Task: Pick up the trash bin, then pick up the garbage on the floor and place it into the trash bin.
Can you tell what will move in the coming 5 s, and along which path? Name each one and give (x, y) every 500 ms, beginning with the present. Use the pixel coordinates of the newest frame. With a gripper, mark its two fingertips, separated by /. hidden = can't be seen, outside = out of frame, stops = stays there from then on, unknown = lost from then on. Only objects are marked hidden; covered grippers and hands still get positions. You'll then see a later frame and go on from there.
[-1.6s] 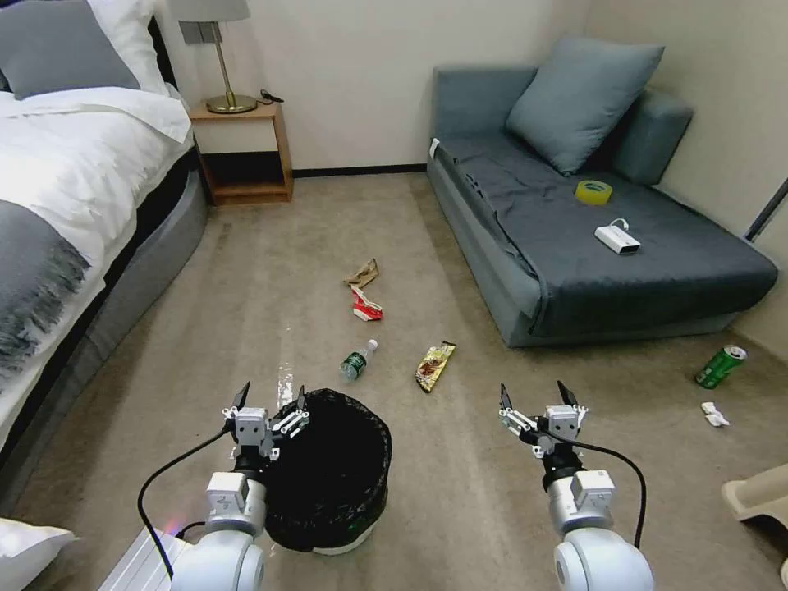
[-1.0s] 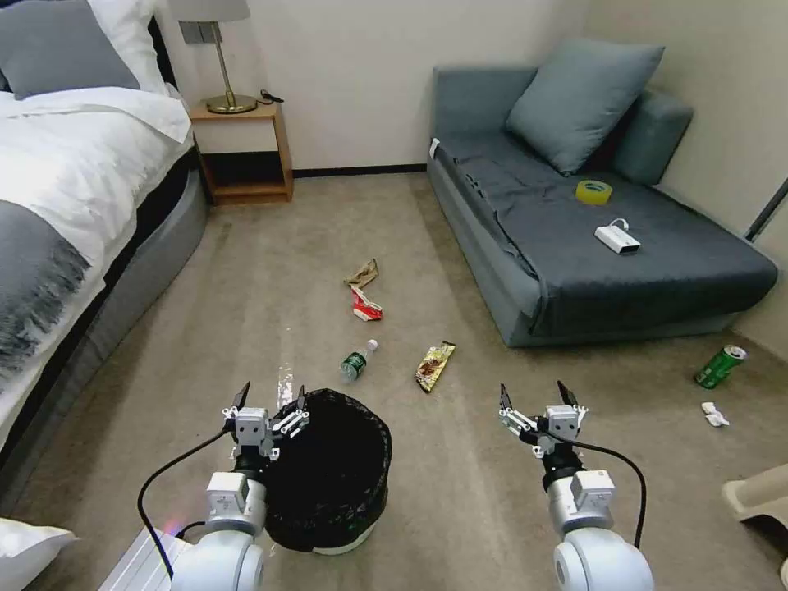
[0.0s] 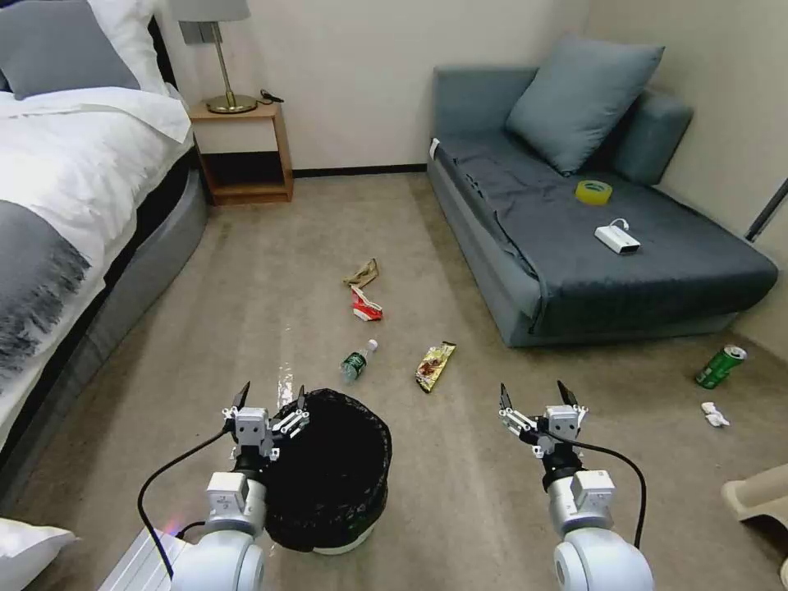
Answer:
trash bin with black liner: (324, 472) (324, 472) (324, 472) (324, 472) (327, 471) (332, 467) (321, 456) (297, 440) (273, 424) (255, 408) (241, 398)
yellow snack wrapper: (435, 366) (435, 366) (435, 366) (435, 366) (435, 366) (435, 366) (435, 366) (435, 366) (435, 366) (435, 368) (437, 388)
plastic bottle with green label: (357, 362) (357, 362) (357, 362) (357, 362) (357, 362) (357, 362) (357, 362) (357, 362) (357, 362) (357, 363) (355, 384)
red and white paper package: (366, 307) (366, 307) (366, 307) (366, 307) (366, 307) (366, 307) (366, 307) (366, 307) (366, 307) (366, 308) (364, 323)
robot's left gripper: (248, 390)/(304, 392) (215, 449)/(275, 435) (210, 439)/(271, 426) (225, 446)/(280, 432) (258, 456)/(295, 447) (274, 449)/(284, 446) (262, 436)/(265, 435) (237, 424)/(240, 423) (208, 409)/(211, 408) (190, 395)/(193, 394) (172, 385)/(175, 384)
robot's right gripper: (560, 387)/(504, 388) (606, 438)/(541, 430) (624, 429)/(555, 420) (618, 424)/(550, 417) (621, 428)/(552, 419) (616, 429)/(549, 421) (592, 407)/(531, 409) (570, 407)/(512, 415) (566, 404)/(508, 414) (559, 403)/(502, 414) (555, 405)/(498, 417)

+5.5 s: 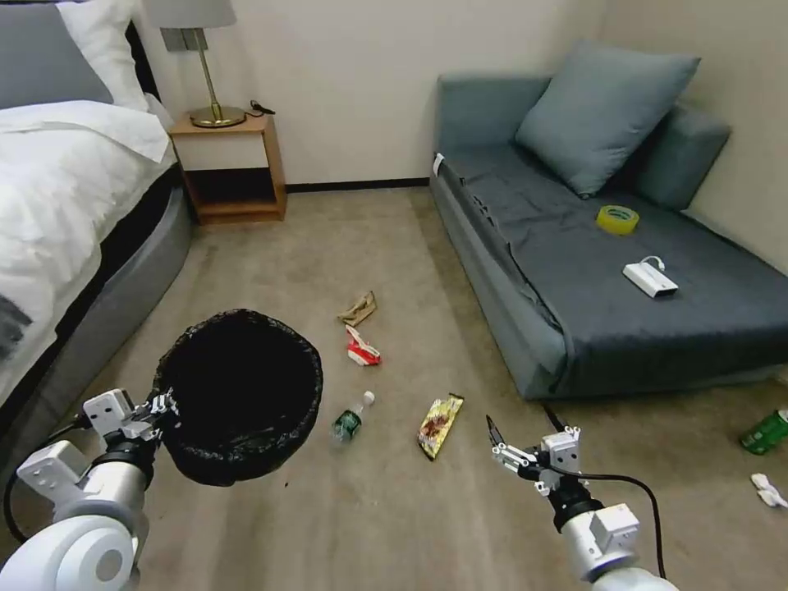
trash bin with black liner: (238, 396) (238, 395) (242, 401) (245, 405) (247, 405) (248, 407) (248, 406) (250, 408) (253, 410) (271, 416) (295, 426)
yellow snack wrapper: (440, 425) (442, 472) (442, 472) (442, 472) (442, 472) (440, 471) (436, 469) (434, 453) (433, 433) (403, 326) (316, 381)
plastic bottle with green label: (351, 421) (345, 467) (345, 467) (345, 467) (345, 467) (345, 467) (345, 467) (345, 467) (345, 467) (345, 467) hidden
red and white paper package: (362, 350) (358, 382) (358, 382) (358, 382) (358, 382) (358, 382) (358, 382) (358, 382) (358, 382) (358, 382) hidden
robot's left gripper: (168, 385)/(172, 384) (169, 385)/(172, 384) (178, 385)/(181, 384) (177, 389)/(180, 388) (184, 390)/(187, 389) (180, 393)/(183, 392) (183, 391)/(186, 390) (185, 393)/(188, 392) (187, 395)/(190, 394) (206, 401)/(209, 400) (235, 406)/(238, 405)
robot's right gripper: (545, 408)/(490, 420) (527, 416)/(475, 429) (479, 447)/(438, 456) (463, 450)/(429, 446) (466, 459)/(434, 455) (448, 463)/(416, 463) (446, 461)/(422, 464) (433, 464)/(428, 465) (432, 445)/(432, 445) (420, 328)/(420, 328) (312, 382)/(312, 382)

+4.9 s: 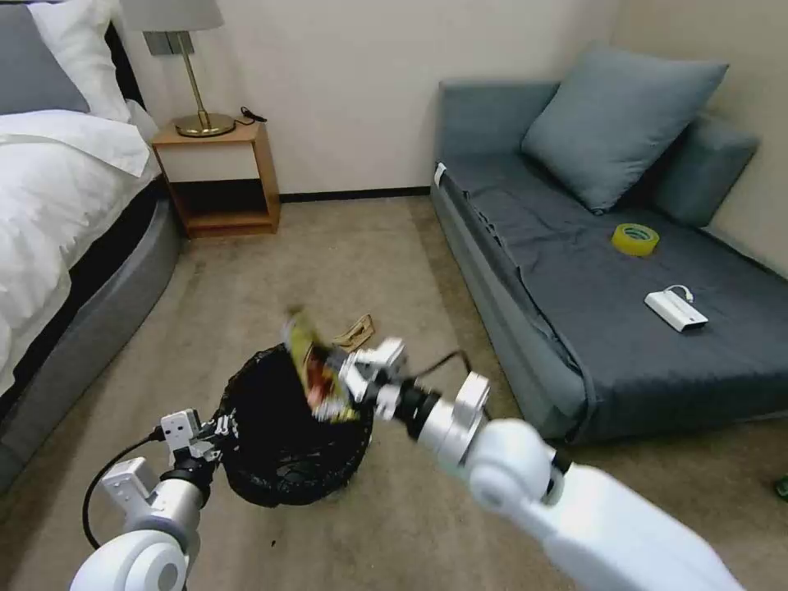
trash bin with black liner: (295, 425) (291, 431) (275, 417) (257, 399) (238, 380) (228, 379) (215, 380) (223, 369) (239, 368) (248, 360) (252, 355)
yellow snack wrapper: (319, 369) (302, 429) (281, 434) (257, 425) (234, 416) (227, 414) (215, 415) (222, 405) (232, 403) (243, 395) (248, 388)
plastic bottle with green label: hidden hidden hidden hidden (345, 467) (345, 467) (341, 491) (334, 553) (325, 574) stops
red and white paper package: hidden (358, 382) (358, 382) (358, 382) (358, 382) (358, 382) (356, 398) (354, 440) (353, 462) stops
robot's left gripper: (233, 405)/(236, 404) (230, 414)/(233, 413) (228, 402)/(231, 401) (187, 383)/(190, 381) (169, 371)/(172, 370) (156, 370)/(159, 368) (143, 372)/(146, 371) (148, 360)/(151, 359) (180, 355)/(183, 354) (173, 347)/(176, 346) (181, 341)/(184, 340)
robot's right gripper: (317, 353)/(316, 353) (304, 407)/(301, 411) (338, 377)/(311, 406) (469, 349)/(416, 379) (490, 393)/(435, 418) (481, 395)/(427, 422) (474, 398)/(420, 426) (460, 404)/(409, 434) (422, 427)/(381, 464) (381, 464)/(353, 509) (355, 512)/(346, 572)

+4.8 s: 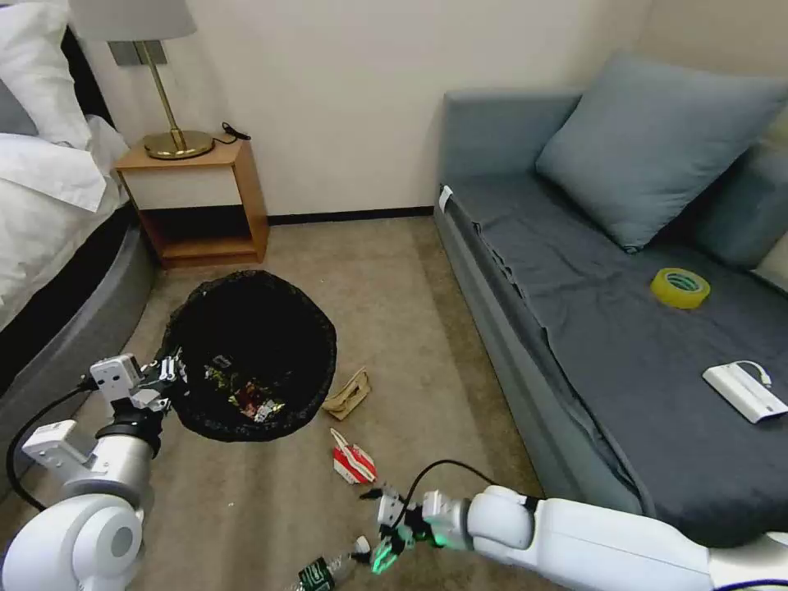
trash bin with black liner: (249, 356) (257, 353) (263, 349) (266, 346) (265, 346) (265, 350) (264, 356) (261, 364) (260, 370) stops
yellow snack wrapper: (245, 390) (252, 385) (258, 381) (262, 378) (261, 378) (261, 380) (259, 387) (256, 396) (255, 402) stops
plastic bottle with green label: (324, 573) (324, 573) (324, 573) (324, 573) (325, 574) (315, 553) (360, 482) (406, 404) (400, 313) (326, 305) (264, 351)
robot's left gripper: (178, 342)/(181, 341) (188, 337)/(190, 336) (197, 332)/(200, 331) (196, 330)/(199, 329) (196, 331)/(199, 330) (196, 334)/(199, 333) (194, 344)/(196, 344) (194, 349)/(197, 348) stops
robot's right gripper: (363, 499)/(351, 557) (348, 498)/(343, 554) (336, 523)/(336, 581) (347, 524)/(349, 579) (348, 538)/(350, 578) (345, 546)/(346, 561) (384, 482)/(383, 495) (439, 407)/(435, 418) (433, 318)/(426, 328) (345, 306)/(337, 321) (306, 363)/(300, 380)

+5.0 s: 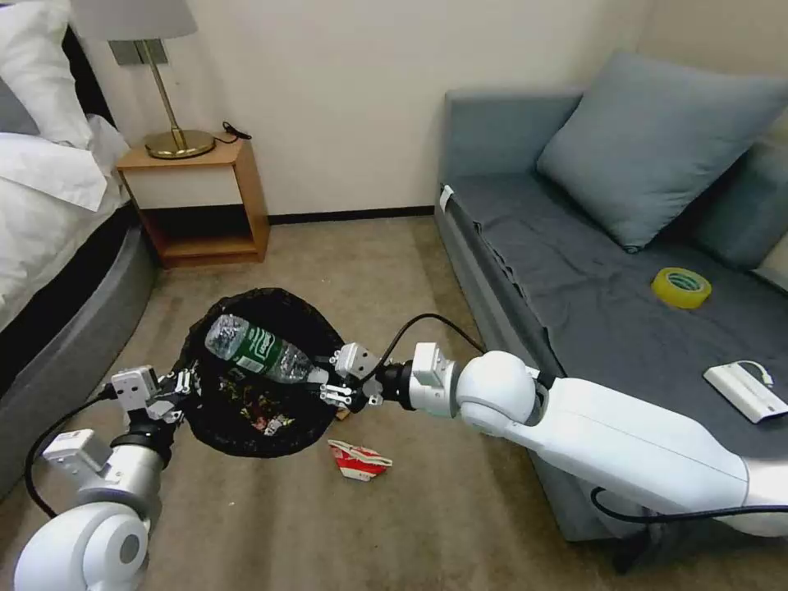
trash bin with black liner: (262, 373) (267, 375) (261, 370) (251, 355) (248, 346) (248, 342) (248, 340) (247, 341) (244, 346) (239, 355) (231, 366)
yellow snack wrapper: (256, 404) (260, 406) (258, 396) (252, 378) (248, 367) (248, 360) (248, 356) (247, 357) (244, 363) (238, 374) (231, 386)
plastic bottle with green label: (264, 351) (268, 398) (267, 408) (260, 392) (256, 380) (256, 374) (256, 371) (255, 371) (252, 377) (247, 388) (239, 399)
red and white paper package: (358, 461) (358, 461) (358, 461) (358, 461) (358, 459) (356, 457) (357, 457) (358, 457) (361, 443) (369, 398) (382, 314)
robot's left gripper: (194, 354)/(196, 353) (200, 358)/(202, 357) (193, 355)/(195, 355) (177, 338)/(180, 338) (178, 328)/(180, 328) (175, 323)/(178, 322) (175, 322)/(178, 321) (175, 323)/(178, 322) (172, 326)/(175, 325) (166, 341)/(169, 340) (156, 354)/(159, 354)
robot's right gripper: (306, 363)/(300, 380) (309, 370)/(300, 397) (322, 333)/(299, 388) (395, 340)/(370, 376) (367, 409)/(348, 445) (378, 424)/(363, 459) (381, 430)/(365, 464) (374, 443)/(363, 465) (367, 448)/(365, 451) (384, 406)/(384, 406) (428, 318)/(428, 318)

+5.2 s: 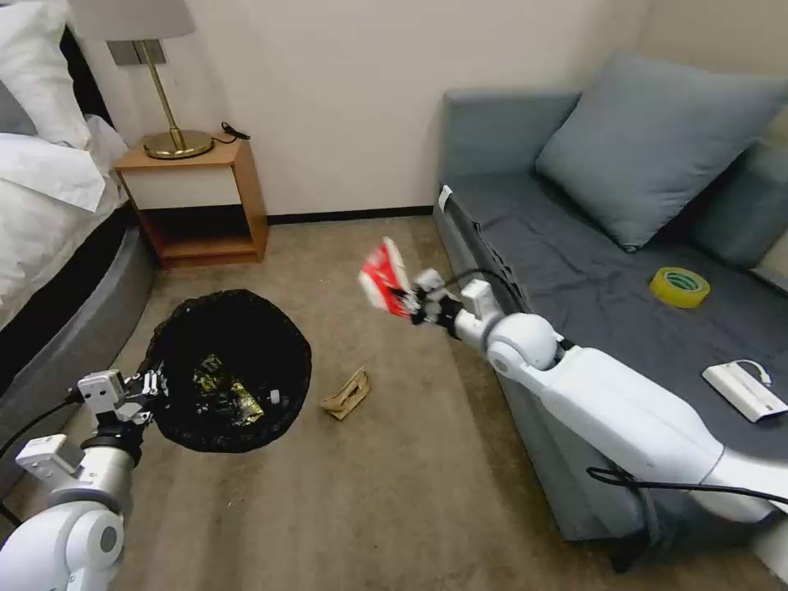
trash bin with black liner: (228, 371) (235, 371) (245, 379) (253, 384) (258, 389) (250, 386) (233, 384) (212, 387) (199, 389) (196, 387) (192, 384)
yellow snack wrapper: (228, 390) (234, 389) (243, 395) (251, 400) (255, 404) (247, 402) (231, 402) (209, 406) (195, 409) (193, 406) (190, 404)
plastic bottle with green label: (236, 404) (243, 403) hidden hidden hidden (256, 416) (240, 416) (219, 420) (205, 424) (203, 421) (199, 419)
red and white paper package: (387, 281) (241, 287) (238, 392) (254, 407) (268, 417) (274, 407) (258, 410) (239, 414) (227, 416) (225, 414) (222, 411)
robot's left gripper: (159, 355)/(162, 354) (167, 353)/(170, 353) (174, 364)/(177, 363) (185, 372)/(188, 371) (191, 370)/(194, 370) (184, 371)/(186, 370) (170, 369)/(173, 368) (133, 382)/(136, 381) (128, 384)/(131, 382) (124, 380)/(127, 379) (115, 379)/(118, 378)
robot's right gripper: (395, 291)/(395, 291) (250, 309)/(250, 309) (248, 402)/(248, 402) (282, 386)/(272, 406) (281, 384)/(257, 433) (289, 320)/(255, 373) (400, 268)/(353, 300) (443, 310)/(396, 337) (447, 316)/(400, 344) (442, 318)/(395, 348) (436, 323)/(390, 353)

